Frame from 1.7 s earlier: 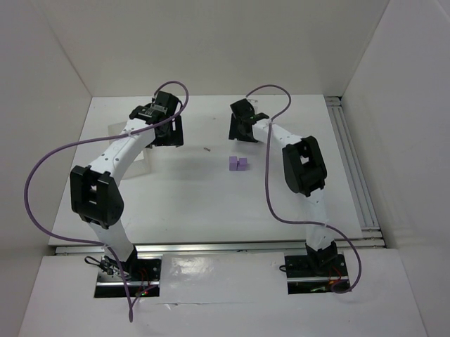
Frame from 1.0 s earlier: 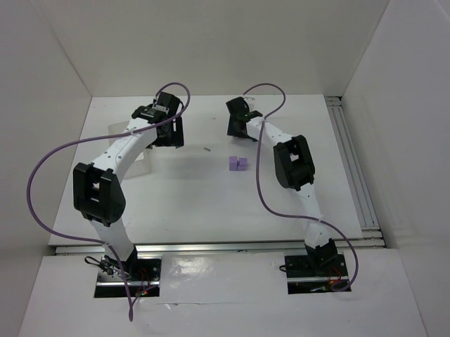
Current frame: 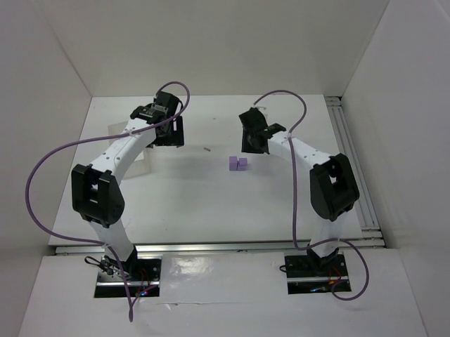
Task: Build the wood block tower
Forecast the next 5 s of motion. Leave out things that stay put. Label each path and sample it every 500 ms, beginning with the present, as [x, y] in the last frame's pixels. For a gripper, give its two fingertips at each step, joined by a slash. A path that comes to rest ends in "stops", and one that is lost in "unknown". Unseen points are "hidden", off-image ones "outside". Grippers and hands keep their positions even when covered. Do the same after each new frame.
robot's right gripper: [246, 149]/[254, 150] [242, 155]/[250, 155] [241, 158]/[248, 158] [240, 159]/[247, 159] [240, 160]/[249, 160] [239, 160]/[253, 160] [243, 145]/[249, 145] [246, 148]/[250, 148] [244, 150]/[248, 150] stops

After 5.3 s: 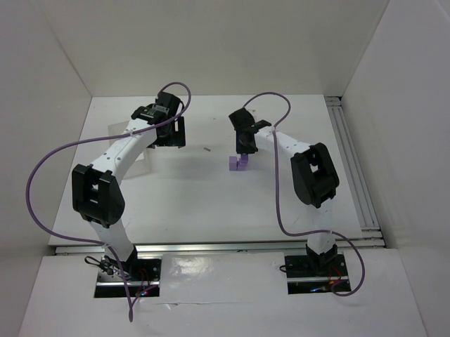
robot's right gripper: [242, 152]/[246, 152] [242, 151]/[247, 151] [236, 136]/[257, 137] [236, 148]/[257, 149] [232, 148]/[252, 150] [231, 150]/[251, 152] [230, 152]/[250, 154] [228, 153]/[248, 155] stops

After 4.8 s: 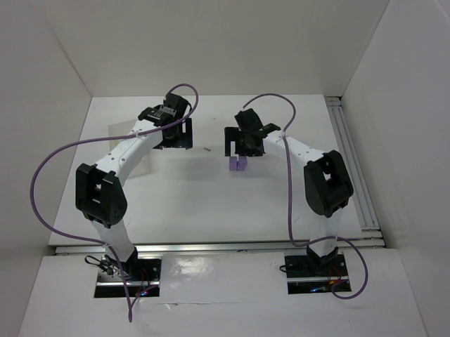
robot's right gripper: [227, 155]/[248, 155] [243, 144]/[252, 145] [262, 158]/[262, 158] [253, 162]/[253, 162] [246, 161]/[246, 161] [248, 161]/[248, 161] [246, 149]/[258, 151] [224, 154]/[246, 152] [228, 157]/[250, 155] [227, 162]/[249, 159] [227, 163]/[248, 161]

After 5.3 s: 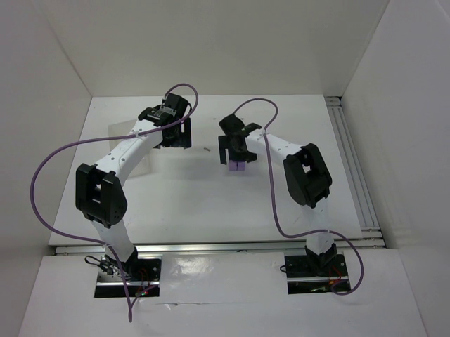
robot's right gripper: [227, 163]/[248, 161] [228, 165]/[247, 163] [229, 167]/[246, 165] [229, 167]/[245, 165] [230, 166]/[245, 165] [227, 166]/[248, 165] [228, 161]/[249, 160] [246, 150]/[250, 150] [248, 179]/[248, 179] [243, 177]/[243, 177] [241, 174]/[241, 174]

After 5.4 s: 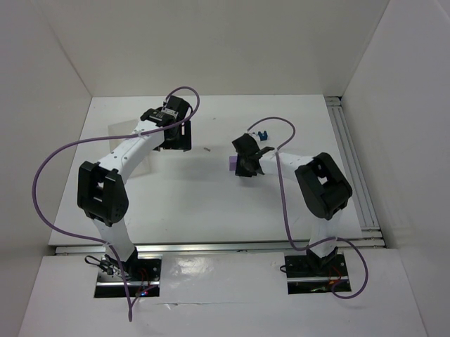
robot's right gripper: [240, 174]/[240, 174] [239, 172]/[239, 172] [239, 172]/[239, 172] [239, 172]/[239, 172] [252, 158]/[252, 158] [255, 148]/[255, 148] [251, 154]/[251, 154] [247, 156]/[248, 156] [247, 157]/[247, 157] [246, 156]/[247, 156] [250, 137]/[257, 138]

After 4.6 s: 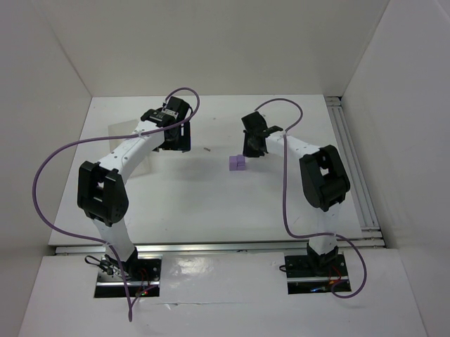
blue notched block: hidden [259, 136] [259, 136] [258, 136] hidden hidden hidden hidden hidden hidden [222, 143]
robot's left gripper: [159, 150]/[182, 150] [159, 150]/[182, 150] [159, 152]/[182, 152] [159, 152]/[182, 152] [161, 151]/[184, 152] [201, 126]/[220, 125] [218, 128]/[227, 123] [228, 140]/[236, 134] [233, 143]/[240, 139] [233, 145]/[237, 143] [223, 139]/[228, 137]
robot's right gripper: [248, 156]/[248, 156] [248, 126]/[263, 128] [253, 131]/[273, 132] [251, 136]/[267, 136] [256, 144]/[271, 144] [241, 124]/[256, 120] [229, 143]/[243, 135] [227, 145]/[241, 136] [226, 145]/[240, 137] [225, 146]/[239, 137] [227, 145]/[248, 134]

